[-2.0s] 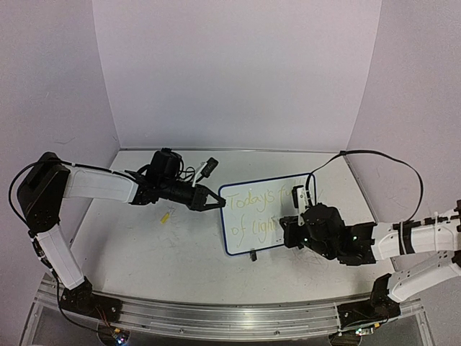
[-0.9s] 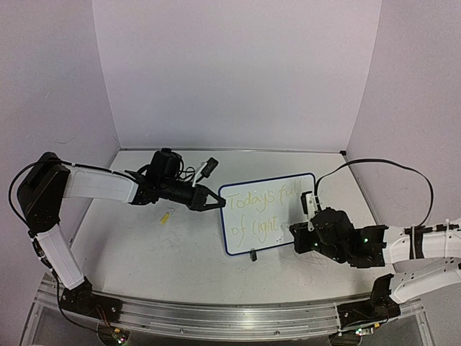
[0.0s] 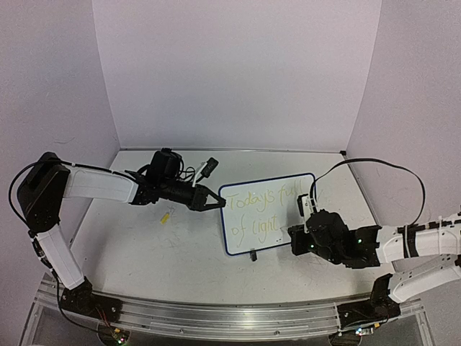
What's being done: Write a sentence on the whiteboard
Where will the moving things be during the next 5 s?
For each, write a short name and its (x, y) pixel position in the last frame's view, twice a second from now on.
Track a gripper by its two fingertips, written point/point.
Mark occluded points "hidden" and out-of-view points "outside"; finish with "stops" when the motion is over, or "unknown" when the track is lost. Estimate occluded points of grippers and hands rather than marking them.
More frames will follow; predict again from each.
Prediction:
white marker pen: (292, 231) (313, 197) (318, 193) (322, 191) (322, 193) (321, 195) (319, 183) (297, 172) (228, 192) (212, 199) (204, 202)
yellow marker cap: (165, 217) (165, 217) (165, 217) (165, 217) (165, 217) (165, 217) (160, 202) (161, 188) (182, 200) (179, 207) (178, 211)
left gripper: (225, 201)/(225, 205) (227, 203)/(226, 208) (199, 193)/(199, 198) (176, 188)/(176, 192) (173, 200)/(170, 204) (170, 212)/(164, 215) (164, 199)/(159, 203) (164, 183)/(162, 187) (183, 200)/(182, 205) (180, 206)/(179, 212) (179, 210)/(178, 215)
right gripper: (289, 228)/(287, 232) (310, 193)/(308, 197) (315, 189)/(312, 193) (318, 186)/(316, 191) (318, 189)/(316, 193) (317, 191)/(315, 195) (314, 178)/(312, 182) (292, 168)/(291, 172) (223, 190)/(222, 195) (207, 197)/(206, 202) (198, 201)/(198, 206)

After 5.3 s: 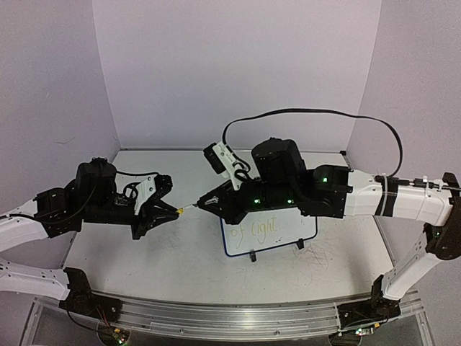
white marker pen: (203, 203) (203, 203) (203, 204) (201, 212) (198, 221) (195, 228) (196, 237) (210, 256) (194, 257) (190, 259) (190, 261)
yellow marker cap: (178, 212) (178, 212) (178, 212) (178, 221) (179, 230) (178, 239) (180, 247) (196, 261) (181, 256) (176, 252) (174, 250)
left gripper: (179, 210)/(178, 216) (179, 210)/(178, 216) (179, 210)/(178, 216) (179, 219)/(178, 225) (180, 228)/(179, 234) (180, 236)/(178, 242) (174, 224)/(177, 233) (166, 179)/(181, 197) (135, 160)/(154, 169) (133, 134)/(159, 137) (139, 107)/(171, 105)
right gripper: (197, 201)/(197, 206) (197, 202)/(197, 207) (197, 203)/(197, 207) (194, 212)/(194, 217) (191, 222)/(192, 226) (187, 229)/(188, 234) (188, 237)/(190, 242) (204, 255)/(205, 259) (187, 252)/(187, 258) (239, 189)/(232, 192) (305, 117)/(290, 117)

